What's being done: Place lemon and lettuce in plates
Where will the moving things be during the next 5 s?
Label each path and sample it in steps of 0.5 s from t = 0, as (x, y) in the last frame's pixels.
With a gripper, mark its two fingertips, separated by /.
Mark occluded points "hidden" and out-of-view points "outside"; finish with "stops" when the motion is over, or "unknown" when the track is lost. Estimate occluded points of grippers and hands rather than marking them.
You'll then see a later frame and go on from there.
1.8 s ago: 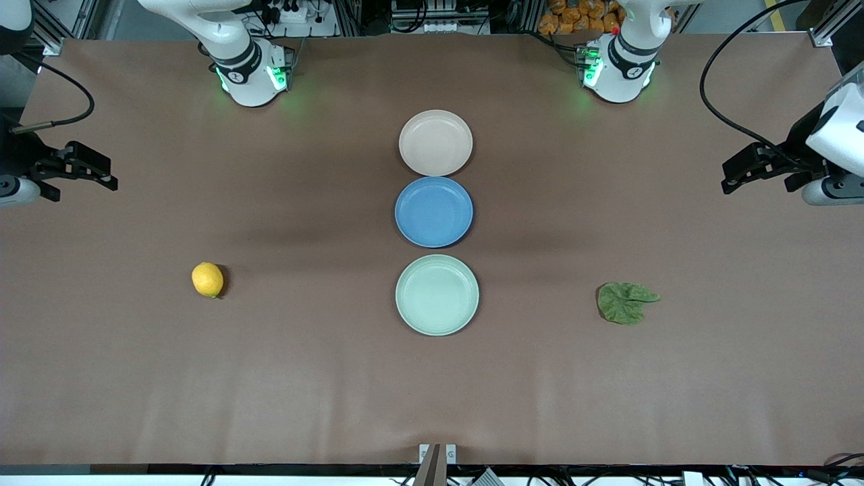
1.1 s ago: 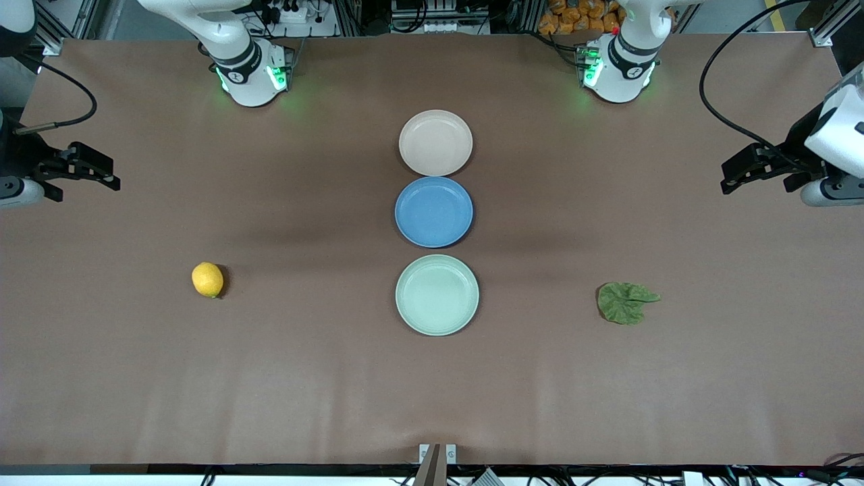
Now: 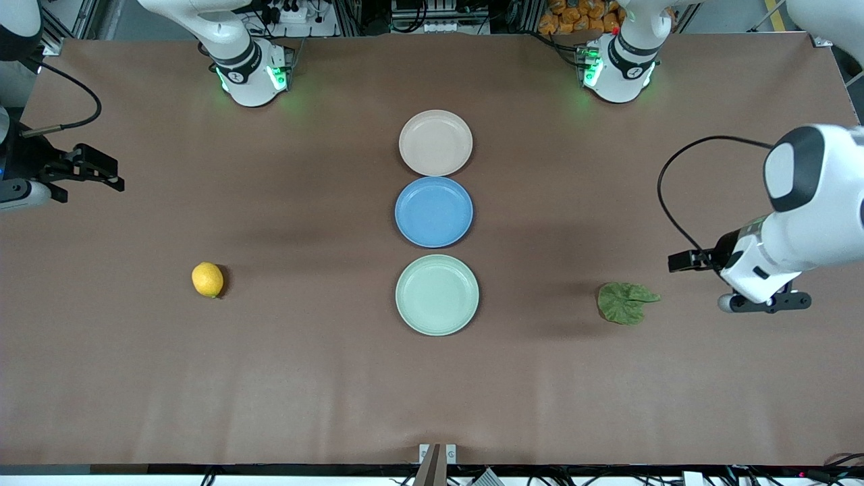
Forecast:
green lettuce leaf: (625, 302) (625, 302) (625, 302) (625, 302) (625, 302) (625, 302) (625, 302) (625, 302) (593, 303) (550, 299) (497, 287)
robot's left gripper: (672, 268)/(715, 265) (659, 284)/(700, 282) (647, 298)/(687, 296) (626, 300)/(662, 299) (615, 298)/(648, 298) (614, 300)/(643, 300) (625, 301)/(634, 302) (622, 305)/(623, 305) (601, 308)/(602, 308) (548, 298)/(549, 298) (493, 281)/(495, 281)
robot's right gripper: (70, 197)/(122, 187) (72, 198)/(123, 188) (113, 217)/(160, 207) (155, 237)/(197, 227) (179, 250)/(218, 240) (187, 260)/(225, 251) (196, 265)/(233, 257) (197, 279)/(232, 267) (183, 288)/(216, 273) (188, 286)/(220, 272) (195, 285)/(219, 275)

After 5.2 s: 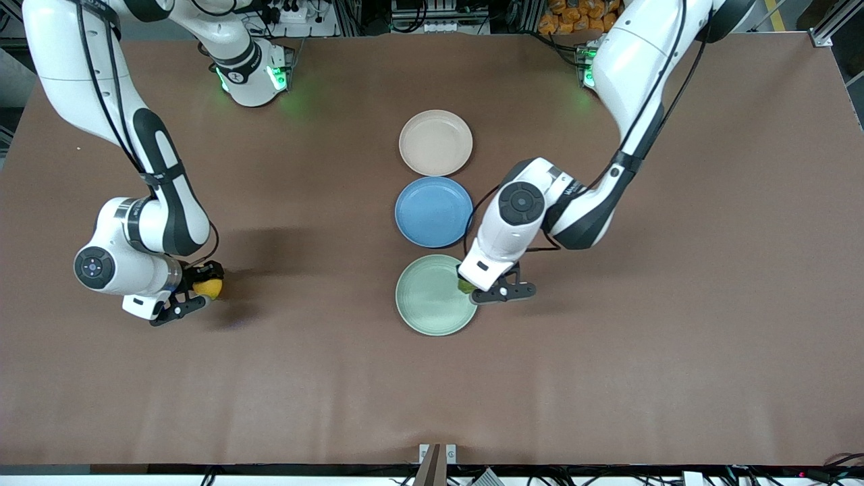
yellow lemon: (207, 283) (204, 262) (217, 245) (265, 221) (314, 196) (362, 170) (406, 146) (433, 134) (438, 137) (432, 150) (432, 150)
green lettuce leaf: (478, 282) (448, 273) (440, 274) (439, 277) stops
robot's left gripper: (478, 282)/(480, 281) (445, 270)/(446, 270) (437, 271)/(438, 270) (434, 271)/(436, 271) (427, 284)/(451, 278) (457, 312)/(493, 306) (511, 320)/(552, 316) (583, 309)/(629, 303) (626, 286)/(677, 278) (685, 254)/(740, 244) (699, 228)/(756, 219)
robot's right gripper: (195, 286)/(219, 276) (192, 263)/(215, 253) (204, 246)/(227, 238) (251, 226)/(276, 220) (305, 199)/(330, 197) (342, 163)/(367, 163) (402, 138)/(427, 139) (427, 132)/(451, 134) (422, 134)/(451, 137) (415, 153)/(448, 158) (378, 172)/(413, 176)

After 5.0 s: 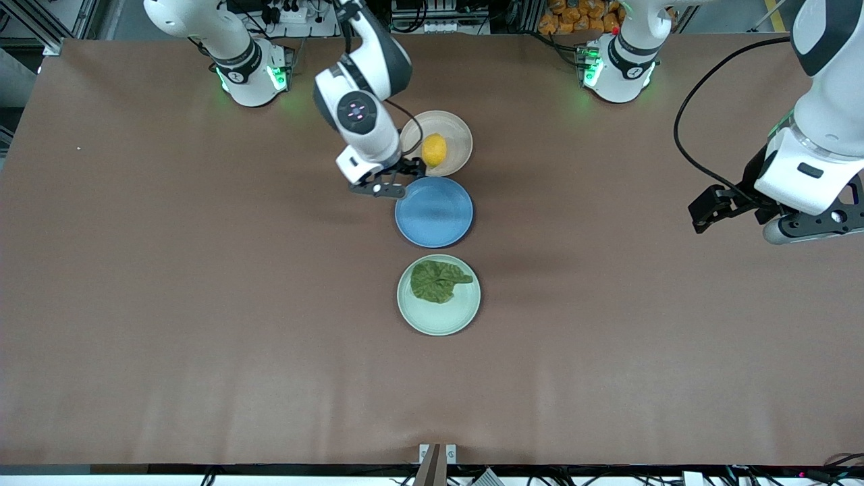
robot's left gripper: (698, 229)/(755, 220) (704, 208)/(764, 203) (710, 194)/(772, 190) (708, 186)/(769, 182) (715, 181)/(776, 177) (716, 175)/(778, 172) (720, 173)/(782, 171) stops
robot's right gripper: (383, 171)/(417, 174) (355, 180)/(391, 182) (340, 189)/(376, 190) (309, 209)/(346, 208) (270, 230)/(306, 227) (247, 240)/(284, 235) (228, 248)/(265, 241) (186, 236)/(228, 229) (130, 212)/(179, 204) (98, 198)/(151, 190) (75, 187)/(131, 181)

